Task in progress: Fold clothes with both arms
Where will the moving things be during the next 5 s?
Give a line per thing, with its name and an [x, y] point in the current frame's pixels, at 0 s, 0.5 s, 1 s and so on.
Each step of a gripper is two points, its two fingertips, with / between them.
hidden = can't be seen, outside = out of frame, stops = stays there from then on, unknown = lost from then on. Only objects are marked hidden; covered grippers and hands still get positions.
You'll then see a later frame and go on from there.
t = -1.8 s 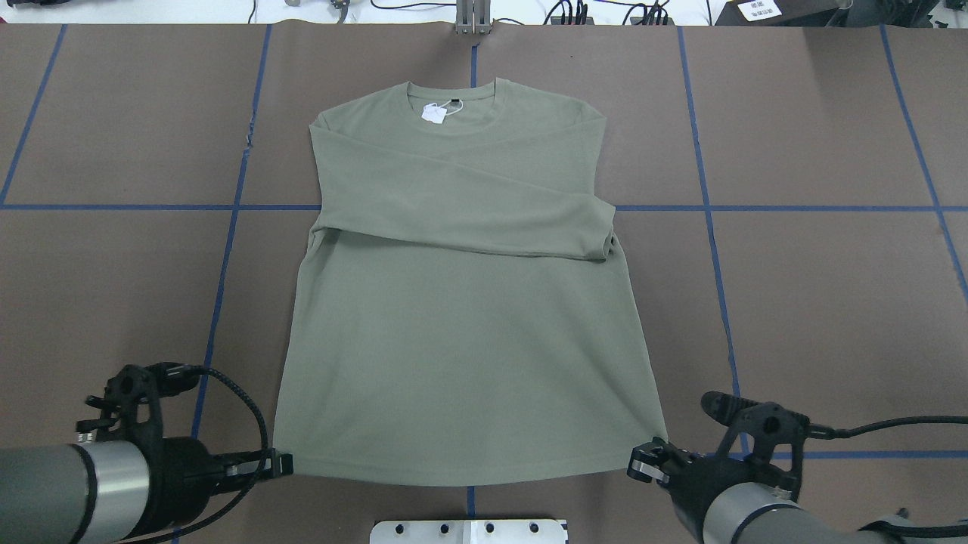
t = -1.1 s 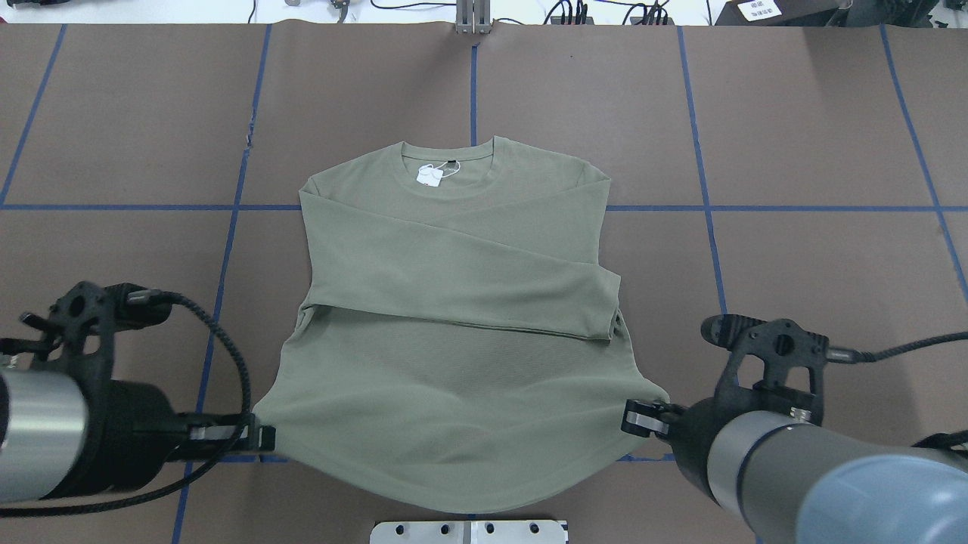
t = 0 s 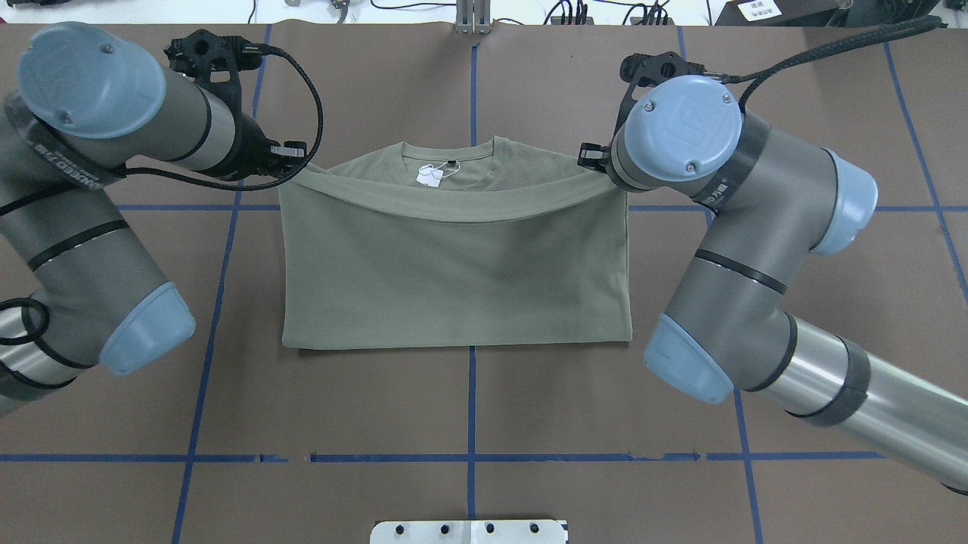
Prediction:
robot's left gripper: [285, 171]/[288, 171] [303, 164]/[305, 164] [303, 172]/[306, 172] [295, 169]/[319, 171] [271, 187]/[323, 194] [272, 271]/[311, 270] [283, 316]/[318, 313] [291, 329]/[323, 326] [289, 329]/[321, 326] [296, 330]/[316, 328] [290, 327]/[291, 327]
robot's right gripper: [618, 172]/[620, 172] [582, 151]/[585, 152] [591, 135]/[593, 136] [584, 136]/[602, 138] [574, 145]/[629, 147] stops

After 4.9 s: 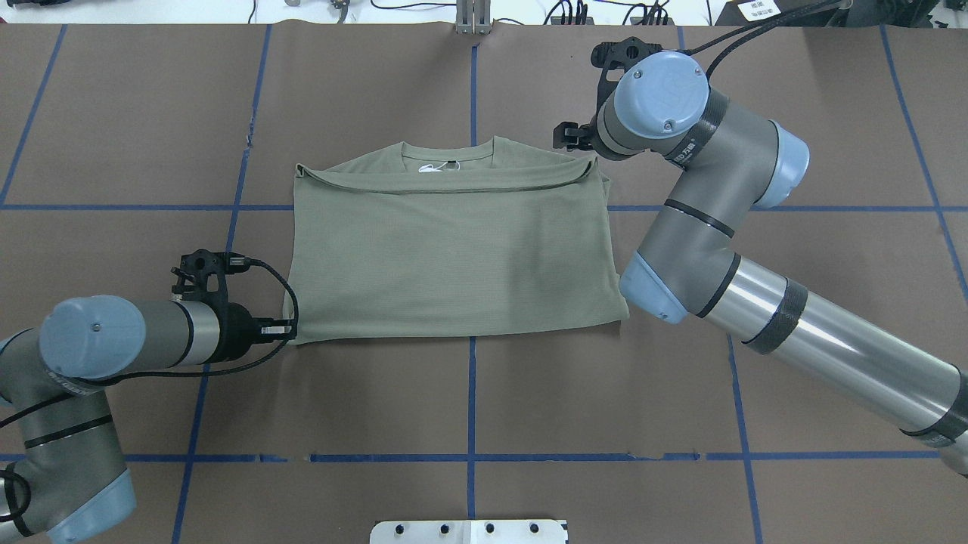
olive green long-sleeve shirt: [455, 245] [416, 239] [393, 223] [373, 206] [352, 188] stops
robot's left gripper: [296, 328]/[297, 328] [229, 268]/[231, 268] [220, 146]/[221, 147] [222, 80]/[224, 80] [199, 72]/[235, 85] [181, 84]/[230, 101] [181, 88]/[230, 105] stops
robot's right gripper: [571, 145]/[627, 147] [571, 145]/[627, 147] [569, 145]/[625, 147] [565, 145]/[622, 148] [507, 139]/[562, 148] [450, 148]/[497, 161] [441, 167]/[478, 177] [441, 179]/[471, 187] [446, 183]/[471, 189] stops

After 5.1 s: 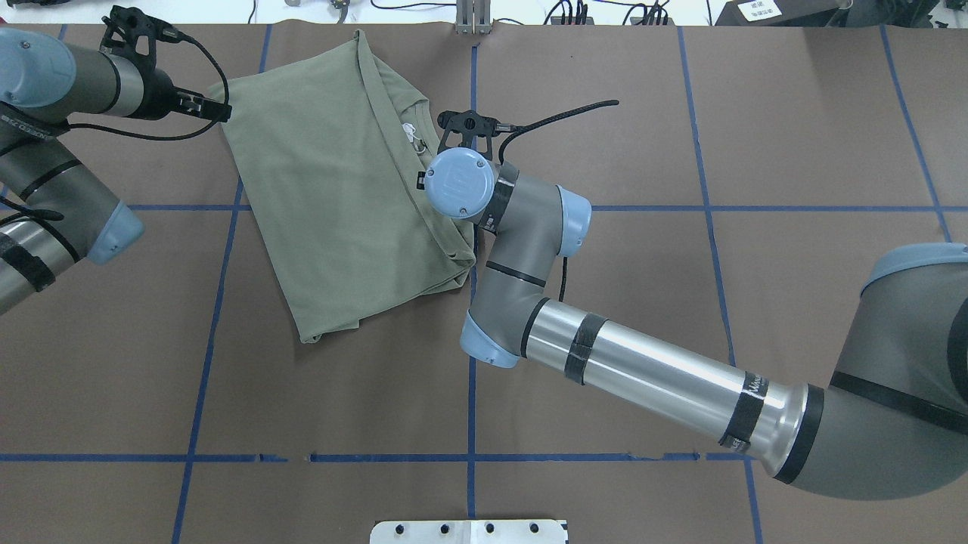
olive green long-sleeve shirt: [348, 184] [348, 184] [383, 211] [424, 242] [464, 273] [473, 280] stops
robot's left gripper: [181, 95]/[229, 111] [181, 95]/[229, 112] [187, 100]/[235, 116] [193, 102]/[240, 118] stops
robot's right gripper: [450, 186]/[473, 189] [459, 185]/[460, 186] [472, 200]/[473, 200] [533, 287]/[534, 288] [581, 323]/[582, 323] [569, 320]/[591, 320] [509, 329]/[566, 322] [514, 371]/[562, 351] [524, 388]/[557, 370] [531, 397]/[555, 384] [554, 380]/[554, 380]

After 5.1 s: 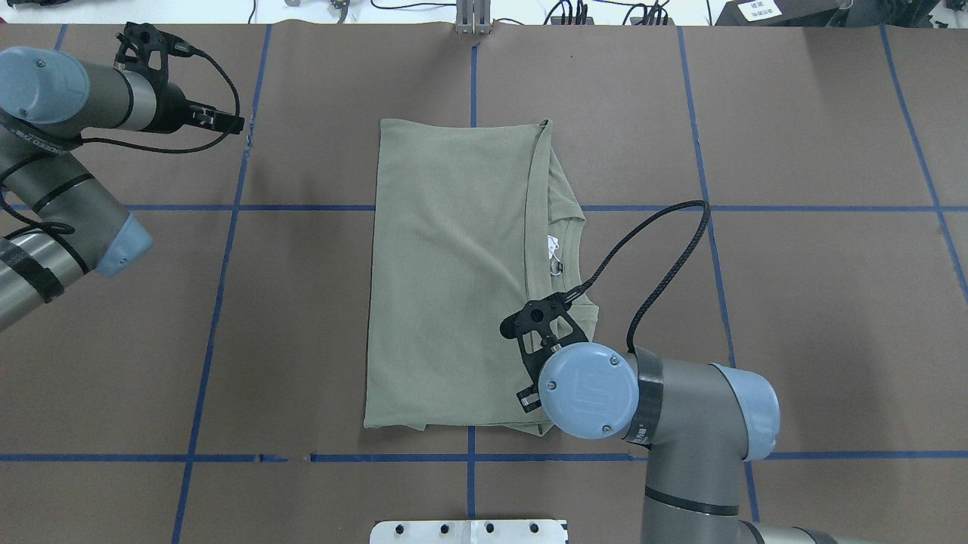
robot's left gripper: [196, 109]/[243, 124] [204, 118]/[251, 133] [205, 120]/[251, 134] [205, 120]/[252, 135] [207, 122]/[253, 136] [209, 124]/[255, 138] [210, 126]/[257, 140] [213, 134]/[258, 148] [213, 138]/[258, 152] [215, 138]/[260, 151] [224, 147]/[270, 152]
robot's right gripper: [559, 379]/[559, 379] [597, 389]/[597, 389] [592, 422]/[595, 422] [549, 405]/[597, 398] [522, 390]/[580, 376] [525, 386]/[558, 376] [546, 377]/[546, 377] [564, 372]/[564, 372] [597, 390]/[597, 390] [565, 401]/[600, 400] [524, 378]/[583, 377]

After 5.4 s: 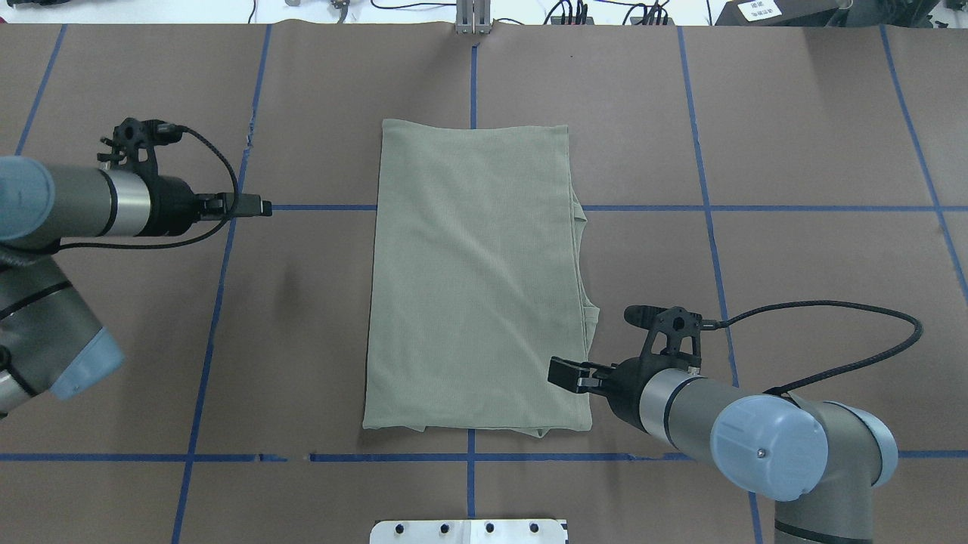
robot's left gripper: [228, 214]/[272, 211] [281, 326]/[324, 307] [343, 399]/[384, 373] [372, 410]/[410, 385] [369, 413]/[408, 388] [372, 413]/[407, 392] [392, 405]/[395, 403] stops
robot's right gripper: [553, 363]/[607, 369] [573, 335]/[624, 352] [579, 325]/[628, 346] [579, 324]/[627, 346] [578, 324]/[627, 346] [578, 323]/[627, 346] [577, 323]/[621, 347] [543, 360]/[578, 386] [533, 401]/[571, 427] stops

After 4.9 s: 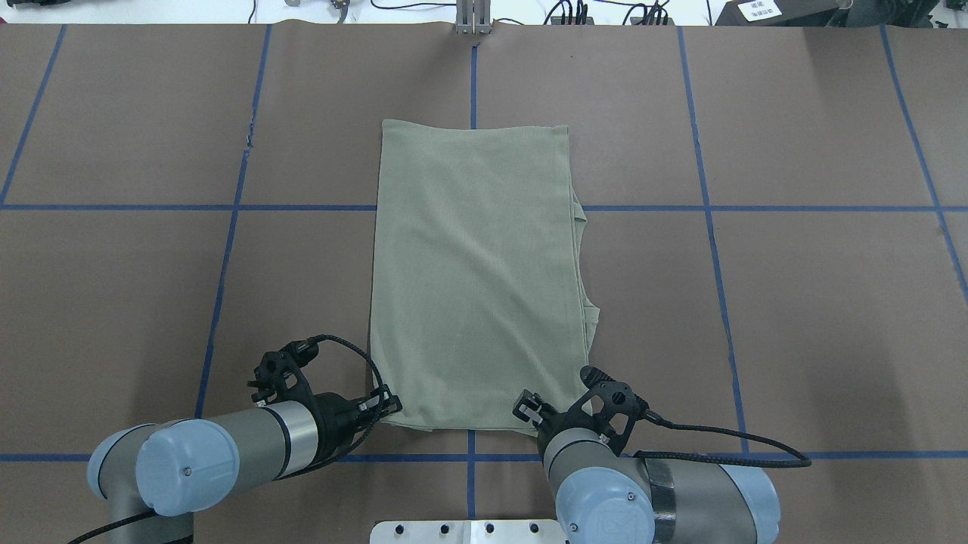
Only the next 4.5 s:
olive green long-sleeve shirt: [478, 281] [478, 281] [475, 288] [467, 311] [459, 333] [453, 319] [450, 300] stops
robot's left gripper: [397, 403]/[400, 401] [397, 403]/[400, 401] [398, 403]/[401, 401] [387, 418]/[391, 416] [374, 434]/[378, 432] [378, 342]/[381, 340] [359, 265]/[363, 264] [359, 244]/[362, 243] [363, 240]/[373, 238] [317, 213]/[364, 215]
robot's right gripper: [533, 399]/[569, 423] [529, 396]/[554, 414] [532, 395]/[535, 397] [539, 400]/[542, 402] [544, 404]/[548, 406] [514, 313]/[517, 315] [498, 270]/[501, 272] [502, 257]/[505, 259] [495, 246]/[506, 252] [461, 232]/[507, 249]

